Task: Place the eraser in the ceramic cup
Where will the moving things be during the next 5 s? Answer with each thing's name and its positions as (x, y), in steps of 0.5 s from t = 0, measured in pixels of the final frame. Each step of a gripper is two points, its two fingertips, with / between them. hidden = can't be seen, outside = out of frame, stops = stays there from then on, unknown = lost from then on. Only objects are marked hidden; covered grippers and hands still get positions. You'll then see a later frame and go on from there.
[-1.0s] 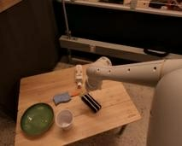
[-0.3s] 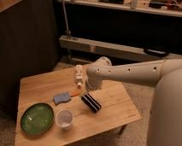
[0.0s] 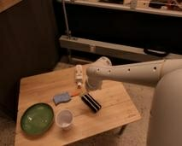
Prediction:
robot's right gripper: (80, 94)/(97, 87) (80, 94)/(97, 87) (80, 94)/(97, 87) (81, 90)/(97, 79) (81, 87)/(97, 75) (75, 91)/(89, 78) (74, 100)/(87, 87) (76, 103)/(89, 92) (80, 102)/(93, 91) (80, 103)/(92, 93) (83, 101)/(88, 97)

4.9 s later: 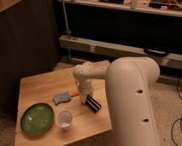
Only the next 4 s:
black eraser with white stripes: (91, 103) (90, 102) (89, 100) (83, 96) (64, 97) (60, 102) (59, 107) (59, 110) (59, 112)
robot's right gripper: (82, 102)/(89, 96) (82, 100)/(83, 99) (85, 94)/(85, 93) (80, 88)/(81, 87) (59, 91)/(60, 90) (55, 96)/(56, 95) (54, 101)/(55, 99) (54, 105)/(55, 103) (52, 112)/(57, 100)

